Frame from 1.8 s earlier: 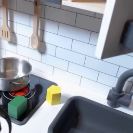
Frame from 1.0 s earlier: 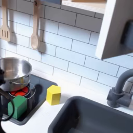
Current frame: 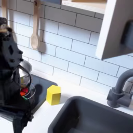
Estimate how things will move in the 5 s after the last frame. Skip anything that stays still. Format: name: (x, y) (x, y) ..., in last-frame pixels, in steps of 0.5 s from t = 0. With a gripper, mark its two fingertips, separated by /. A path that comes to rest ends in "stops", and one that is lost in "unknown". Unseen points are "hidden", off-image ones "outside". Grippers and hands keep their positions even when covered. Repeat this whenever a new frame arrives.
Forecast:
green block: (17, 107) (17, 107) (17, 107) (17, 107) (18, 107) (18, 108) (18, 108) (18, 108) (19, 106) (23, 108) (30, 112)
gripper: outside/(22, 130) (7, 108)/(29, 113) (8, 99)/(26, 104) (12, 96)/(29, 101) (13, 100)/(30, 106) (15, 102)/(31, 108) (14, 102)/(31, 108) (17, 104)/(28, 107) (18, 103)/(27, 105) (21, 101)/(30, 103) (28, 105)/(37, 107)

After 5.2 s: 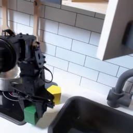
green block: (33, 113) (36, 116) (37, 116) (37, 116) (35, 116) stops
gripper: (32, 108)/(41, 111) (37, 113)/(46, 116) (37, 112)/(45, 115) (36, 112)/(45, 115) (35, 112)/(43, 115) (32, 113)/(45, 118) (30, 112)/(47, 118) (26, 111)/(43, 117) (28, 105)/(46, 109) (28, 98)/(47, 103) (11, 112)/(33, 119)

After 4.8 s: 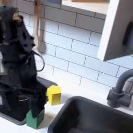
gripper: (20, 103)/(41, 109) outside outside outside outside outside outside (6, 116)/(27, 126) (14, 88)/(33, 96) (12, 72)/(32, 78) (12, 64)/(32, 69)

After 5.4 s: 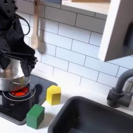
gripper: (12, 65)/(32, 69) (13, 64)/(33, 68) (17, 46)/(35, 51) (20, 26)/(27, 28) (25, 11)/(25, 11) (22, 1)/(22, 1) outside outside outside outside outside

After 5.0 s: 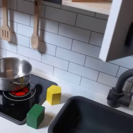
gripper: outside outside outside (21, 2)/(21, 2) (18, 21)/(18, 21) (12, 43)/(12, 43) (6, 56)/(6, 56) (1, 59)/(4, 60) outside/(10, 62) outside/(11, 67) outside/(10, 70)

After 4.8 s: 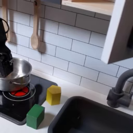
gripper: outside/(11, 70) outside/(8, 73) outside/(6, 81) outside/(4, 87) outside/(3, 85) outside/(3, 85) outside/(2, 84) outside/(5, 76) outside/(10, 68) outside/(14, 68) (2, 67)/(15, 71)

